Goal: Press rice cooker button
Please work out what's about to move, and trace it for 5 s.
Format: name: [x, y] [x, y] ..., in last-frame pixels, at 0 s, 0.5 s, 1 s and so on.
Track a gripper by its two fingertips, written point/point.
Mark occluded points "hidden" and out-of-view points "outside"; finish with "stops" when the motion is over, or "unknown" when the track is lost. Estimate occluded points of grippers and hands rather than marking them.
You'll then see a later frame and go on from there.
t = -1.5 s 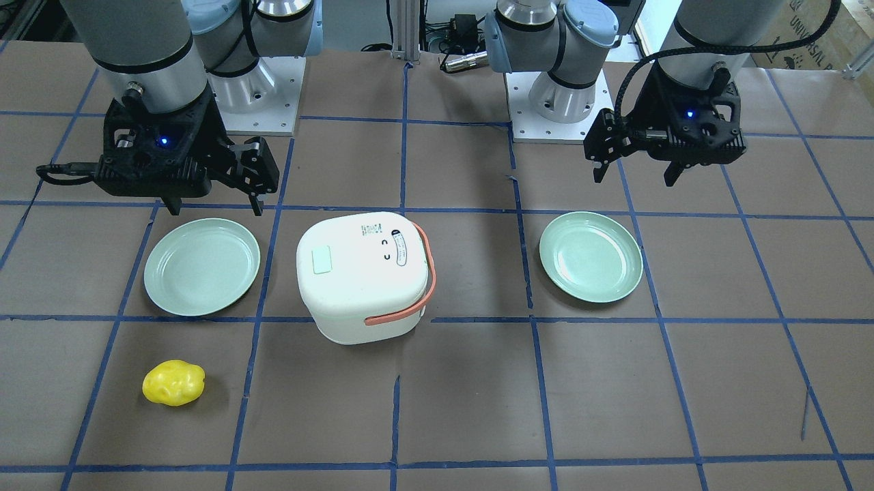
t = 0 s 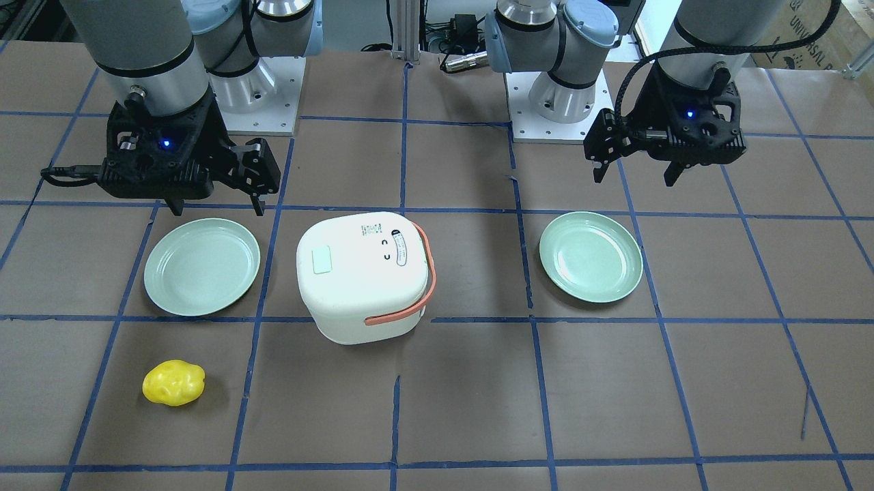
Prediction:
robot's right gripper: [257, 211]/[183, 210] [257, 212]/[183, 210] [257, 208]/[183, 207] [258, 207]/[185, 205] [264, 201]/[194, 199] [271, 208]/[205, 207] [283, 234]/[267, 235] [305, 256]/[296, 256] [318, 263]/[311, 264] stops

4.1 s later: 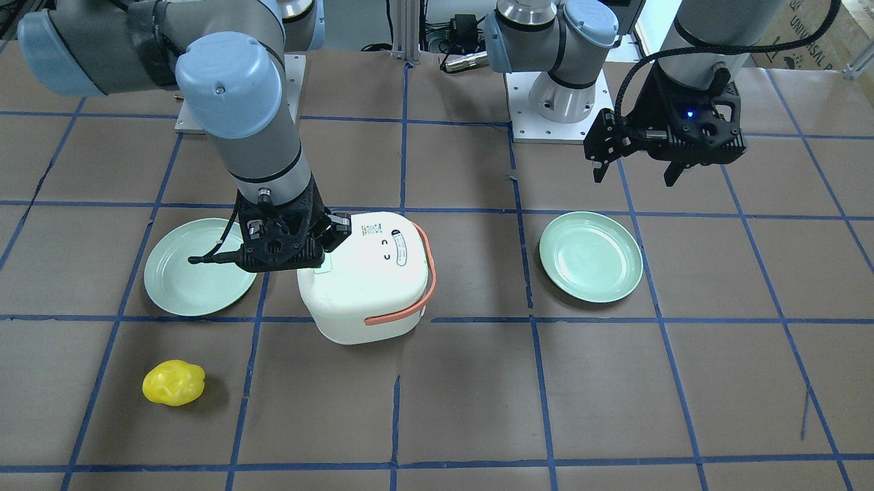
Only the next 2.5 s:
robot's right gripper: [317, 263]/[311, 263] [314, 260]/[314, 260] [316, 258]/[316, 258] [318, 258]/[318, 258] [318, 257]/[315, 258] [293, 222]/[241, 224]

